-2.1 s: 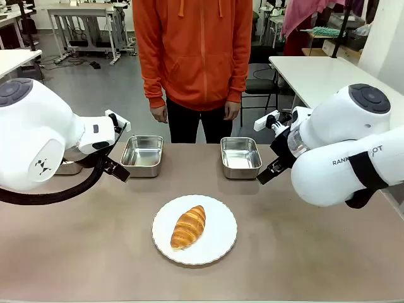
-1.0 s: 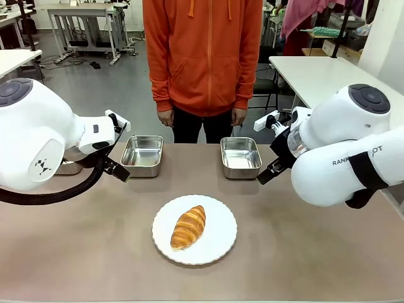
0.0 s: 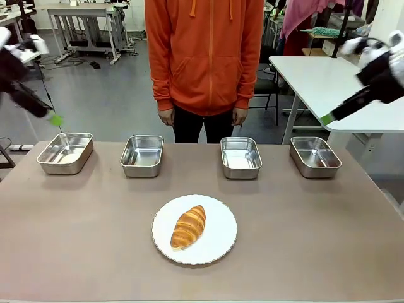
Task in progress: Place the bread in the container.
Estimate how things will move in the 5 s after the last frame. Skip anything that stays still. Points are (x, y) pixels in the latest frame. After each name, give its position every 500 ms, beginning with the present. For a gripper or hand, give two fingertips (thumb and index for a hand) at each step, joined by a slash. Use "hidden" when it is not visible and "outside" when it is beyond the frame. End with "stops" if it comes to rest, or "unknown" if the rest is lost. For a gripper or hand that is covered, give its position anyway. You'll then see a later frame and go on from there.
robot's left gripper: (61, 126)/(51, 114) (18, 128)/(19, 114) (16, 126)/(16, 111) outside outside outside outside stops
robot's right gripper: (336, 112)/(319, 122) (353, 109)/(340, 119) (355, 106)/(341, 117) (382, 92)/(369, 99) (393, 90)/(382, 95) stops

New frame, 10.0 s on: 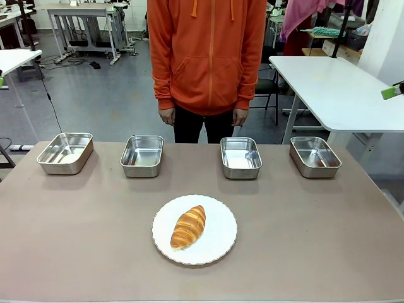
hand on the left: (173, 123)/(172, 126) (173, 122)/(172, 126) (173, 122)/(172, 126) (175, 122)/(173, 125) (176, 121)/(175, 125) (182, 121)/(181, 124) (191, 121)/(190, 124) (190, 121)/(189, 124) (182, 121)/(181, 124) (170, 122)/(170, 126) (170, 122)/(169, 126)
hand on the right: (234, 122)/(232, 126) (234, 122)/(232, 126) (233, 122)/(232, 126) (254, 126)/(258, 129) (274, 129)/(285, 133) (288, 132)/(302, 136) (290, 135)/(306, 137) (289, 135)/(306, 137) (288, 134)/(305, 137) (288, 130)/(304, 137) (287, 130)/(304, 137)
robot's right gripper: (393, 90)/(382, 95) (393, 90)/(382, 95) (393, 90)/(382, 95) (393, 90)/(382, 95) (393, 90)/(382, 95) (393, 90)/(382, 95) (393, 90)/(382, 95) (393, 90)/(382, 95) (377, 83)/(360, 84) (314, 101)/(286, 101) (267, 156)/(231, 154)

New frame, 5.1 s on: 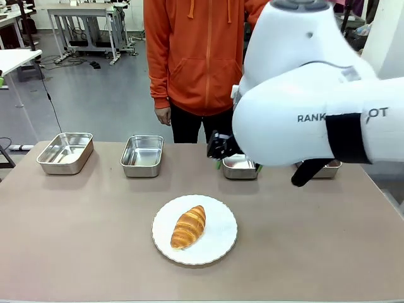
croissant: (188, 227) (188, 227) (188, 227) (188, 227) (188, 227) (188, 227) (187, 227) (187, 228) (186, 224) (187, 202) (219, 154)
robot's right gripper: (258, 167)/(222, 163) (250, 173)/(214, 167) (249, 176)/(213, 170) (223, 208)/(189, 195) (212, 224)/(183, 206) (205, 231)/(178, 214) (200, 238)/(174, 221) (196, 238)/(181, 229) (195, 237)/(182, 230) (196, 212)/(183, 205) (229, 151)/(213, 146)

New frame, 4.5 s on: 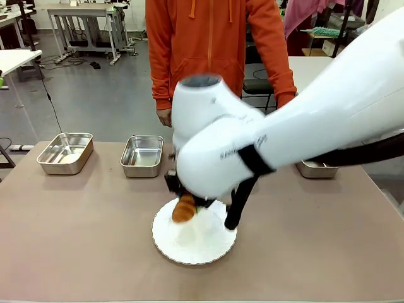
croissant: (187, 202) (219, 154) (232, 135) (232, 137) (251, 135) (284, 129) (316, 124) (316, 128) (315, 132) (314, 140) (312, 150)
robot's right gripper: (196, 212)/(183, 205) (229, 151)/(213, 146) (229, 151)/(213, 146) (238, 144)/(222, 140) (240, 143)/(224, 140) (298, 118)/(284, 116) (321, 128)/(308, 128) (319, 129)/(307, 128) (317, 136)/(306, 135) (320, 150)/(309, 151) (320, 154)/(308, 155)

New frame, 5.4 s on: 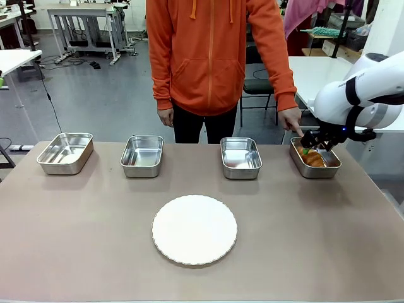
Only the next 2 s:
hand on the right: (287, 129)/(304, 136) (287, 129)/(304, 136) (287, 129)/(304, 131) (237, 119)/(235, 122) (234, 125)/(233, 129)
robot's right gripper: (325, 151)/(305, 153) (330, 149)/(307, 151) (328, 149)/(305, 150) (329, 146)/(305, 148) (342, 136)/(312, 134)

